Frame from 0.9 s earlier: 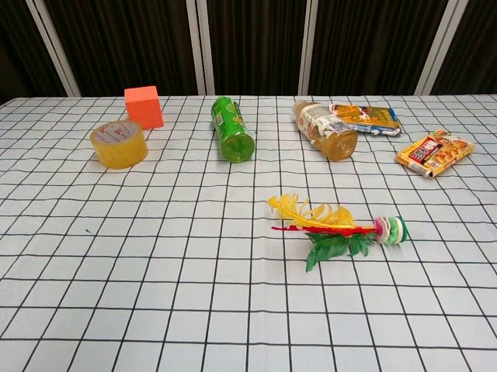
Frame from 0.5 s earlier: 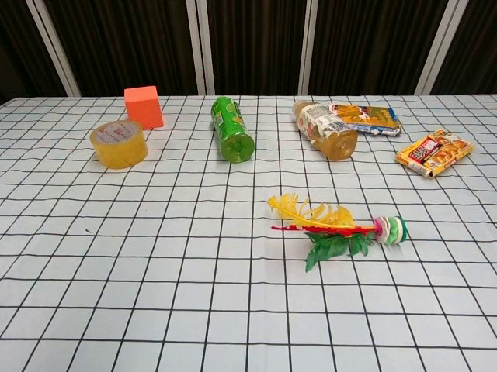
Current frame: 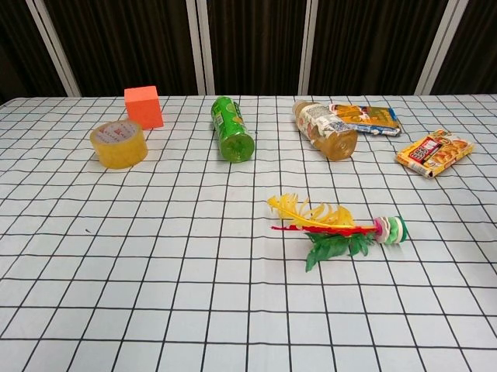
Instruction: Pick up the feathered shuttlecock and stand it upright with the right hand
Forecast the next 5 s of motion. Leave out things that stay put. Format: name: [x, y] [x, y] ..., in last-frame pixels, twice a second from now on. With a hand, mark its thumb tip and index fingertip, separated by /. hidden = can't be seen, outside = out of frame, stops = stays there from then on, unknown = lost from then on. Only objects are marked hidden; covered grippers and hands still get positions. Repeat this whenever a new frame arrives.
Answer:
feathered shuttlecock: [342, 230] [342, 230] [342, 230] [342, 230] [340, 231] [337, 217] [342, 191] [345, 161] [357, 158] [370, 146] [404, 155]
right robot hand: outside [369, 226]/[360, 198] [328, 232]/[322, 208] [305, 238]/[302, 224] [296, 229]/[295, 224] [299, 195]/[300, 192] [329, 155]/[331, 148] [357, 117]/[360, 107] [370, 114]/[372, 103] [398, 104]/[399, 91] [441, 103]/[442, 59]

